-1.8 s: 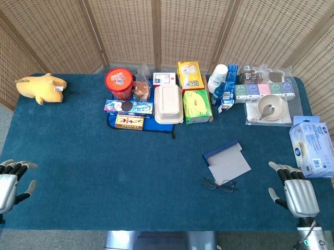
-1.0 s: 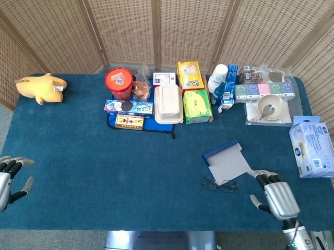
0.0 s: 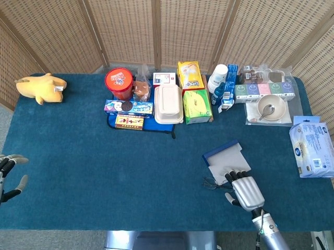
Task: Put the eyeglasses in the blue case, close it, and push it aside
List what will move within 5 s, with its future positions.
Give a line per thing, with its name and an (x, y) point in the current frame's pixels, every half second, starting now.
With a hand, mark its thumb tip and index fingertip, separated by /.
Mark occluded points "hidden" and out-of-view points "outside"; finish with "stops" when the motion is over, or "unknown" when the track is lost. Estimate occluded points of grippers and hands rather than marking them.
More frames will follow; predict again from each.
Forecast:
black thin-framed eyeglasses: (220, 185) (220, 185) (219, 185) (220, 184) (220, 184) (219, 184) (219, 183) (225, 179) (229, 173) (231, 166) (228, 160)
left robot hand: (26, 176)/(28, 160) (22, 177)/(24, 161) (20, 177)/(22, 162) (18, 177)/(19, 162) (17, 177)/(18, 162) (15, 177)/(16, 162) (14, 177)/(15, 162) stops
right robot hand: (226, 194)/(220, 173) (224, 192)/(219, 173) (224, 191)/(219, 174) (228, 190)/(224, 179) (230, 188)/(228, 180) (229, 187)/(228, 181) (228, 186)/(228, 180) (232, 183)/(233, 177) (236, 176)/(239, 170) (239, 168)/(243, 162) (235, 161)/(238, 155)

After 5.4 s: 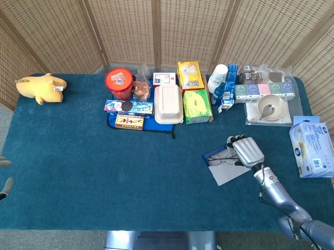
right robot hand: (229, 159)/(231, 153) (228, 158)/(228, 150) (229, 159)/(223, 142) (231, 161)/(222, 141) (233, 163)/(223, 141) (233, 162)/(222, 139) (230, 159)/(219, 135) (228, 156)/(215, 132) (226, 156)/(213, 133) (224, 154)/(211, 131) (226, 153)/(214, 128)

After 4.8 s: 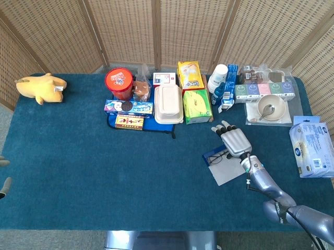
left robot hand: (10, 178)/(9, 162) (13, 177)/(14, 161) (11, 177)/(11, 162) (11, 177)/(11, 163) (10, 178)/(10, 163) (9, 179)/(9, 164) (11, 178)/(11, 162) (10, 179)/(10, 164) (10, 179)/(10, 164) (13, 179)/(13, 164) (15, 178)/(16, 164)
right robot hand: (224, 153)/(212, 129) (229, 153)/(217, 127) (224, 151)/(212, 125) (223, 151)/(212, 126) (223, 152)/(212, 127) (222, 152)/(211, 127) (226, 155)/(214, 130) (224, 154)/(212, 129) (223, 153)/(212, 130) (222, 150)/(213, 135) (221, 148)/(214, 140)

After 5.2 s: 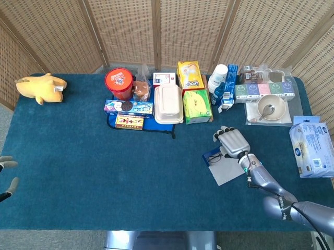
black thin-framed eyeglasses: (221, 155) (223, 157) (225, 164) (225, 171) (225, 173) (227, 176) (230, 180) (230, 185) (230, 191) (231, 196) (233, 200)
blue glasses case with grey lining: (226, 162) (227, 164) (229, 172) (229, 179) (230, 181) (232, 185) (233, 189) (233, 194) (235, 200) (236, 205) (238, 209)
left robot hand: (17, 178)/(17, 164) (20, 176)/(21, 162) (21, 176)/(23, 162) (19, 177)/(21, 162) (18, 182)/(20, 167) (20, 185)/(23, 171) (24, 185)/(27, 171) stops
right robot hand: (221, 147)/(214, 141) (227, 150)/(223, 146) (231, 157)/(228, 153) (230, 164)/(227, 160) (227, 167)/(223, 163) (231, 171)/(227, 167) (235, 174)/(231, 170) (235, 179)/(230, 175) (234, 185)/(229, 181) (235, 191)/(230, 186) (238, 194)/(233, 190)

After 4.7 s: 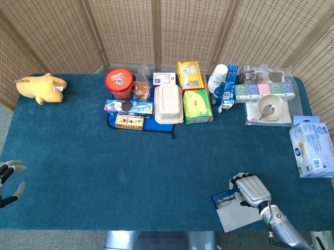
black thin-framed eyeglasses: (232, 198) (234, 201) (235, 202) (235, 202) (236, 203) (237, 205) stops
blue glasses case with grey lining: (237, 207) (239, 210) (239, 211) (239, 211) (239, 212) (239, 215) stops
left robot hand: (24, 182)/(27, 168) (25, 182)/(27, 168) (25, 182)/(28, 168) (22, 183)/(25, 168) (23, 182)/(25, 168) (24, 182)/(27, 168) (24, 181)/(27, 167) (21, 181)/(24, 167) (16, 181)/(18, 166) (9, 180)/(10, 164) (4, 177)/(5, 161)
right robot hand: (236, 193)/(231, 189) (239, 195)/(234, 191) (243, 196)/(237, 192) (240, 192)/(235, 189) (244, 195)/(239, 191) (248, 199)/(243, 194) (248, 199)/(242, 193) (252, 199)/(246, 184) (252, 207)/(244, 186) (253, 217)/(246, 192) (257, 225)/(252, 198)

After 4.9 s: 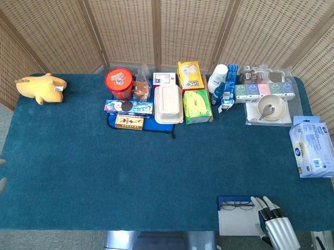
right robot hand: (257, 224)/(252, 197) (258, 228)/(253, 201) (260, 233)/(256, 205) (263, 236)/(259, 208) (265, 237)/(262, 208) (264, 237)/(261, 208) (263, 238)/(261, 209) (263, 234)/(263, 206) (262, 234)/(263, 205) (260, 237)/(260, 208) (257, 237)/(255, 207)

